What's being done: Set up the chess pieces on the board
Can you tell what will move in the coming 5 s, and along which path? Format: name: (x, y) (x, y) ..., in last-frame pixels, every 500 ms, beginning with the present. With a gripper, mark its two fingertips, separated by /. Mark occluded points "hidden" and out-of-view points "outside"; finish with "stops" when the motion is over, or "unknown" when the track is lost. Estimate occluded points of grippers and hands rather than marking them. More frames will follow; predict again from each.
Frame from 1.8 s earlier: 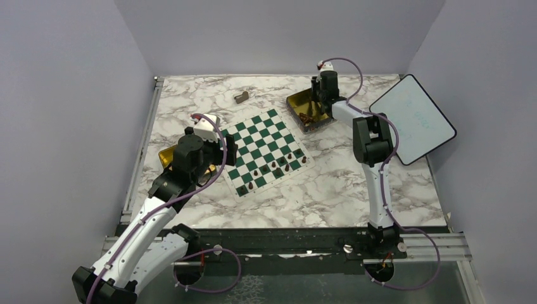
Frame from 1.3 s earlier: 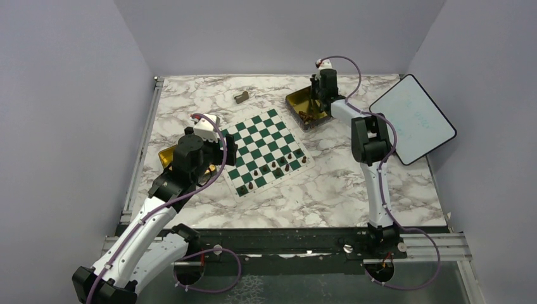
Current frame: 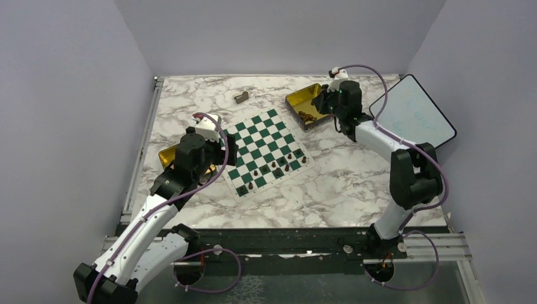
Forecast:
robot's left gripper: (211, 140)/(237, 145) (210, 140)/(236, 144) (197, 128)/(224, 132) (192, 129)/(219, 133) (191, 129)/(219, 133) (190, 129)/(218, 133) (190, 130)/(218, 134) (190, 130)/(218, 134) (191, 130)/(219, 134) (201, 136)/(228, 139) (216, 146)/(241, 152)
robot's right gripper: (313, 100)/(314, 100) (275, 126)/(277, 125) (247, 155)/(248, 154) (239, 173)/(240, 171) (241, 172)/(242, 171) (243, 174)/(244, 173) (243, 175)/(244, 173) (244, 175)/(245, 174) (245, 178)/(248, 174) (244, 164)/(248, 160) (273, 133)/(279, 130)

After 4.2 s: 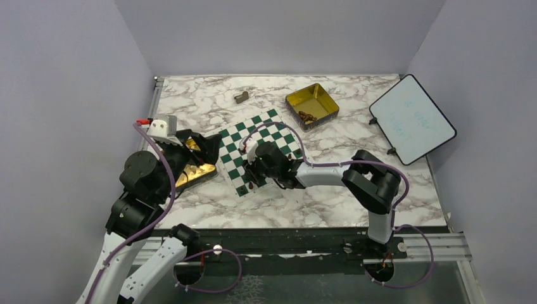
robot's left gripper: (192, 129)/(220, 133) (205, 139)/(232, 143) (220, 148)/(243, 155) stops
robot's right gripper: (244, 175)/(248, 171) (248, 156)/(253, 151) (289, 121)/(295, 119) (319, 103)/(326, 100) (326, 98)/(334, 95) (326, 102)/(333, 100) (331, 102)/(332, 102) (335, 106)/(336, 107) (334, 113)/(341, 114) (329, 111)/(336, 109) (321, 117)/(328, 111)

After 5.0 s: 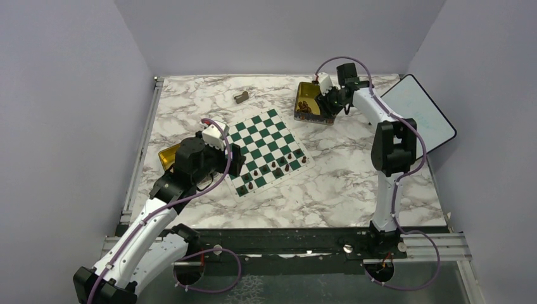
robot's right gripper: (321, 117)/(328, 111) (322, 120)/(326, 116) (321, 119)/(323, 117) (315, 117)/(317, 116) (301, 113)/(303, 113) (294, 115)/(296, 115) (294, 114)/(297, 113) (301, 100)/(308, 102) (306, 94)/(312, 97) (305, 100)/(310, 103) (302, 105)/(306, 107)

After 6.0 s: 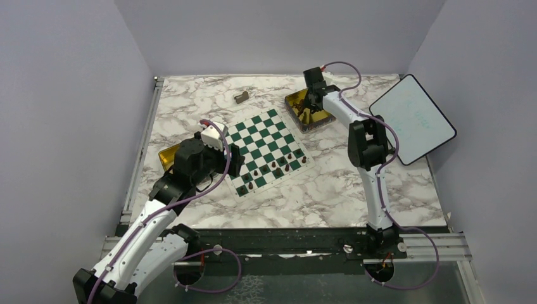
dark brown pawn: (300, 107) (300, 107) (300, 107) (301, 107) (302, 109) (304, 111) (307, 111) (311, 97) (307, 100) (302, 104) (302, 104)
robot's left gripper: (221, 147)/(244, 157) (221, 147)/(244, 157) (221, 147)/(244, 156) (221, 147)/(244, 156) (221, 147)/(244, 156) (221, 147)/(244, 156) (220, 147)/(244, 157) (223, 150)/(246, 157) (239, 127)/(257, 128) (267, 109)/(279, 109) (294, 102)/(304, 105)
robot's right gripper: (307, 106)/(311, 108) (302, 99)/(314, 105) (301, 102)/(313, 106) (303, 103)/(311, 106) (308, 108)/(315, 110) (310, 109)/(315, 110) (312, 105)/(316, 106) (313, 88)/(317, 89) (309, 96)/(312, 98) (306, 102)/(307, 105) (305, 97)/(306, 101)

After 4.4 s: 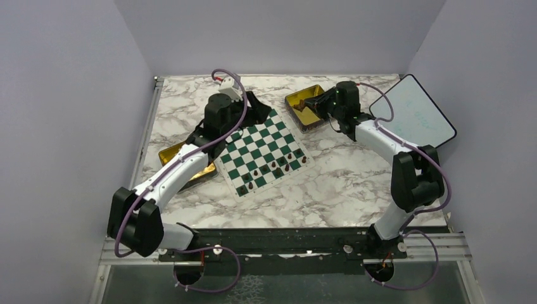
dark brown pawn: (302, 104) (302, 104) (302, 103) (303, 104) (302, 105) hidden hidden hidden hidden (237, 181) (237, 181)
dark brown chess piece: (297, 106) hidden hidden hidden hidden (307, 121) (308, 124) (310, 130) (312, 136) stops
robot's left gripper: (257, 109)/(271, 108) (293, 104)/(307, 107) (292, 102)/(301, 104) (294, 104)/(302, 106) (300, 104)/(301, 104) (293, 108)/(293, 108) (259, 129)/(259, 129) (236, 165)/(236, 165) (235, 175)/(235, 175) (237, 178)/(237, 178) (238, 180)/(238, 180)
robot's right gripper: (306, 101)/(308, 104) (305, 99)/(305, 103) (305, 98)/(306, 102) (305, 100)/(306, 104) (306, 99)/(306, 103) (308, 109)/(310, 112) (309, 113)/(312, 114) (311, 127)/(314, 127) stops

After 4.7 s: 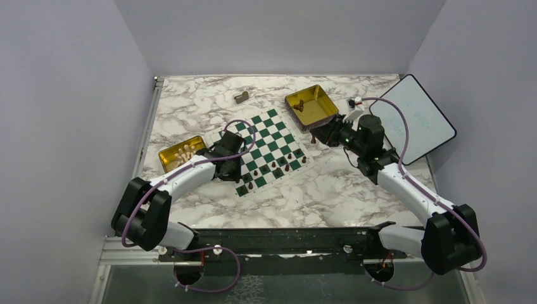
dark brown chess piece: (313, 139) (312, 140) (311, 140) (292, 138) (278, 133) (276, 132) (277, 133) (277, 139) (276, 151) (275, 156) (282, 152)
robot's left gripper: (238, 179)/(238, 179) (237, 180)/(239, 180) (238, 164)/(247, 164) (261, 134)/(274, 136) (270, 137)/(281, 139) (276, 137)/(280, 138) (277, 140)/(279, 140) (274, 147)/(276, 149) (275, 159)/(276, 161) (273, 157)/(277, 165) (255, 148)/(271, 161)
robot's right gripper: (312, 129)/(315, 129) (313, 130)/(315, 130) (312, 131)/(314, 131) (291, 130)/(292, 131) (275, 122)/(277, 123) (274, 123)/(276, 124) (277, 128)/(279, 129) (284, 140)/(288, 137) (280, 149)/(283, 145) (280, 152)/(281, 152) (289, 142)/(290, 142)

